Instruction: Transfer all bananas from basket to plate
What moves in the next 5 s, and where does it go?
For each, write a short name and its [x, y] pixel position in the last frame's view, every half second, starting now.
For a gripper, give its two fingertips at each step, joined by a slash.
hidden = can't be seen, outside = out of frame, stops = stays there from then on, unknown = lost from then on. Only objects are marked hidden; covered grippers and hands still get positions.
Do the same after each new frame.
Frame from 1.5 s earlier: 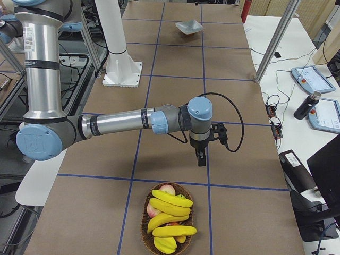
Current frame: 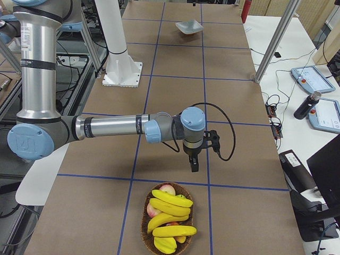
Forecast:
robot's right gripper: [190, 151]/[193, 169] [190, 150]/[193, 167] [189, 150]/[192, 167] [187, 156]/[190, 173] [184, 167]/[187, 182] [175, 177]/[176, 192] [174, 182]/[174, 195] [174, 186]/[174, 198] [177, 190]/[176, 200] stops

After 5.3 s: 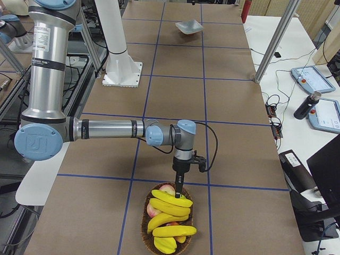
yellow banana: [172, 199] [172, 199] [172, 199] [173, 199] [175, 197] [178, 194] [184, 187] [199, 163] [204, 133] [209, 104] [212, 77]
robot's left gripper: outside/[194, 4] outside/[194, 4] outside/[194, 4] outside/[194, 3] outside/[194, 3] outside/[194, 3] outside/[195, 4] [202, 5]/[202, 9] [205, 18]/[204, 22] [206, 29]/[205, 32] [202, 38]/[200, 39]
robot's right gripper: [178, 190]/[177, 198] [177, 192]/[176, 200] [176, 193]/[175, 201] [175, 195]/[174, 202] [175, 197]/[175, 202] [179, 194]/[179, 200] [187, 186]/[188, 192] [206, 159]/[206, 163] [214, 121]/[215, 125] [214, 92]/[214, 96] [212, 71]/[211, 77]

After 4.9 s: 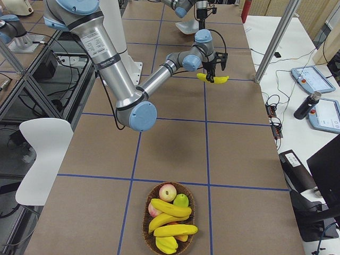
yellow banana: [212, 79] [209, 67] [205, 56] [204, 52] [203, 49] [202, 48] [202, 47] [201, 46] [200, 45] [200, 45] [199, 41]
robot's left gripper: [203, 36]/[201, 38] [201, 42]/[198, 42] [198, 45]/[194, 44] [194, 47]/[190, 46] [191, 49]/[187, 48] [190, 50]/[187, 49] [189, 51]/[186, 49] stops
robot's right gripper: [213, 74]/[212, 79] [205, 62]/[205, 67] [200, 53]/[199, 58] [198, 50]/[198, 55] [198, 47]/[198, 53] [196, 47]/[197, 52] [196, 46]/[196, 51] [196, 45]/[196, 51] [195, 44]/[196, 50] [194, 45]/[194, 50] [192, 40]/[194, 53]

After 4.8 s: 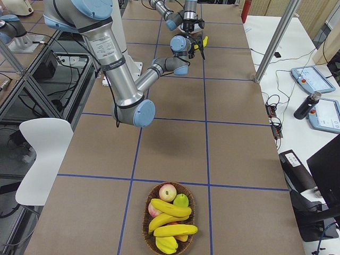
yellow banana: [200, 45] [199, 37] [197, 28] [196, 21] [195, 20] [194, 20] [194, 22] [193, 25] [192, 27] stops
robot's left gripper: [188, 51]/[186, 50] [186, 48]/[185, 48] [193, 35]/[193, 36] [191, 24]/[191, 26] [188, 21]/[188, 23] [190, 23]/[189, 25] [190, 24]/[189, 27] [189, 26]/[188, 28] [189, 25]/[189, 28] [191, 21]/[190, 25] [195, 22]/[193, 25]
robot's right gripper: [193, 42]/[194, 52] [194, 46]/[196, 60] [200, 68]/[201, 82] [204, 79]/[203, 93] [205, 82]/[204, 96] [205, 82]/[204, 96] [205, 83]/[204, 97] [205, 82]/[204, 96] [205, 82]/[204, 96] [210, 103]/[209, 119] [204, 143]/[203, 161]

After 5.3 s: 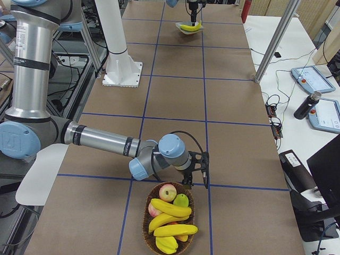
yellow banana: [171, 209] [171, 209] [171, 209] [171, 209] [171, 209] [175, 205] [182, 198] [189, 192] [201, 157] [214, 118] [223, 84]
robot's left gripper: [195, 22]/[194, 25] [195, 22]/[194, 26] [195, 22]/[194, 25] [195, 21]/[194, 25] [195, 21]/[194, 25] [195, 21]/[194, 25] [195, 21]/[194, 25] [197, 22]/[195, 25] [202, 24]/[202, 27] [207, 26]/[208, 30] [207, 30]/[209, 33]
robot's right gripper: [191, 169]/[189, 188] [174, 189]/[170, 209] [171, 195]/[166, 215] [170, 198]/[166, 216] [169, 200]/[166, 213] [170, 200]/[168, 210] [175, 194]/[173, 204] [184, 188]/[183, 198] [212, 161]/[211, 170] [229, 113]/[228, 121] [220, 79]/[218, 86]

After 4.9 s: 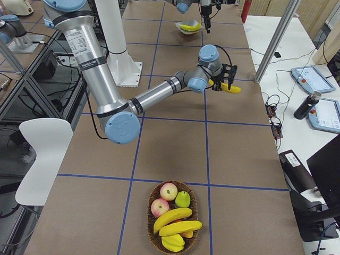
yellow banana: [224, 87] [216, 71] [208, 58] [202, 50] [199, 46] [196, 42] [195, 39] [194, 38] [194, 38] stops
robot's left gripper: [207, 29]/[209, 33] [208, 31]/[211, 32] [205, 34]/[208, 33] [201, 35]/[205, 31] [200, 36]/[206, 31] [199, 39]/[205, 34] [198, 41]/[203, 36] [197, 43]/[201, 38] [197, 43]/[199, 41] [197, 43]/[199, 40] [198, 40]/[200, 38]
robot's right gripper: [223, 84]/[221, 90] [212, 64]/[210, 71] [205, 53]/[203, 60] [198, 46]/[196, 53] [195, 40]/[193, 47] [192, 37]/[190, 44] [191, 36]/[190, 43] [191, 35]/[189, 42] [191, 34]/[189, 42] [191, 32]/[188, 46] [193, 47]/[190, 61]

